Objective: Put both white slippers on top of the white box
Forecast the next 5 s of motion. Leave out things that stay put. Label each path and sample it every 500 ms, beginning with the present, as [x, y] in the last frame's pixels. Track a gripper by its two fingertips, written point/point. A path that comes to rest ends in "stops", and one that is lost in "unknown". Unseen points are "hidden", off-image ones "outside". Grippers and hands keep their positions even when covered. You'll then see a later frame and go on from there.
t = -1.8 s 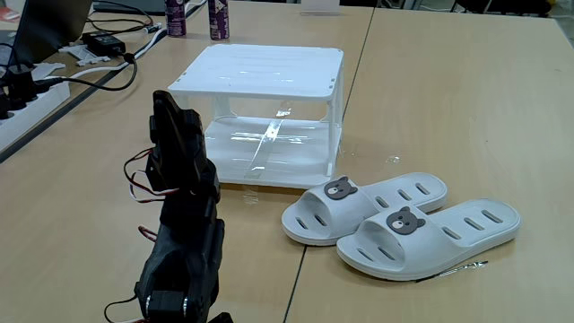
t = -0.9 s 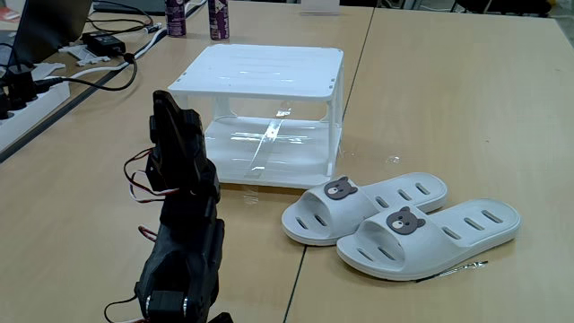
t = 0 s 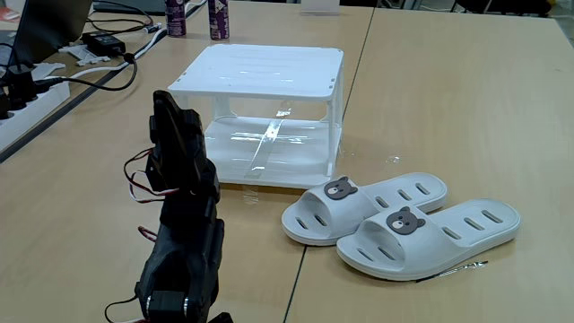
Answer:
white slipper with bear: [363, 208] [363, 208] [363, 208] [363, 208] [363, 208] [363, 208] [363, 208] [367, 208] [373, 186] [381, 151] [394, 90]
gripper: [161, 98]/[161, 98] [165, 53]/[165, 53] outside [285, 137]/[285, 138] [291, 183]/[291, 185] [312, 167]/[306, 185] [335, 175]/[329, 194] [370, 173]/[365, 190] [370, 172]/[370, 172] [380, 116]/[380, 116] [393, 47]/[393, 47]

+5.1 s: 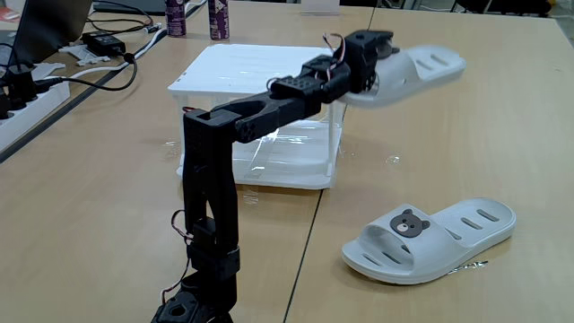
white slipper with bear: [397, 76] [349, 33] [289, 25] [227, 25] [215, 41] [222, 55] [222, 58] stops
gripper: [394, 33]/[394, 33] outside outside outside [219, 8]/[219, 8] [228, 17]/[226, 25] [234, 17]/[230, 39] [234, 30]/[230, 53] [255, 25]/[250, 50] [332, 70]/[325, 96] [322, 119]/[322, 119]

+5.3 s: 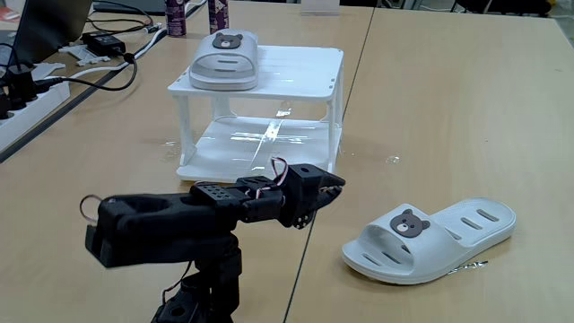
white slipper with bear: [429, 241] [429, 241] [429, 241] [434, 237] [439, 232] [444, 227] [406, 164] [368, 101] [330, 38] [322, 39] [297, 45]
gripper: [345, 184]/[345, 184] [362, 220]/[359, 225] [372, 210]/[366, 224] [410, 207]/[403, 223] [442, 204]/[436, 221] [446, 191]/[446, 192] [429, 83]/[429, 83] [324, 22]/[324, 22] [320, 1]/[320, 1] [311, 3]/[311, 4] [290, 18]/[290, 18]

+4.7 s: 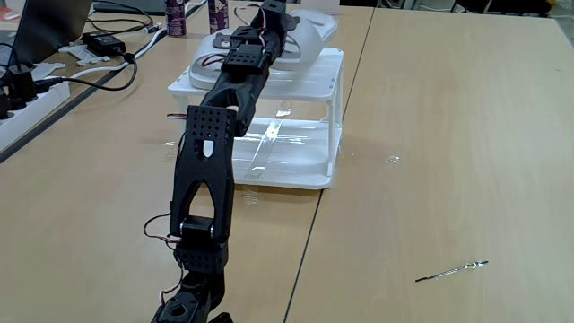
white slipper with bear: [292, 39] [301, 49] [303, 55] [297, 56] [299, 60] stops
gripper: [285, 7]/[285, 7] [292, 23]/[292, 24] [302, 22]/[301, 22] [274, 20]/[274, 21] [299, 33]/[299, 33] [293, 40]/[293, 40] [288, 30]/[284, 48] [278, 28]/[273, 48] outside [184, 45]/[185, 45] [143, 97]/[143, 97]

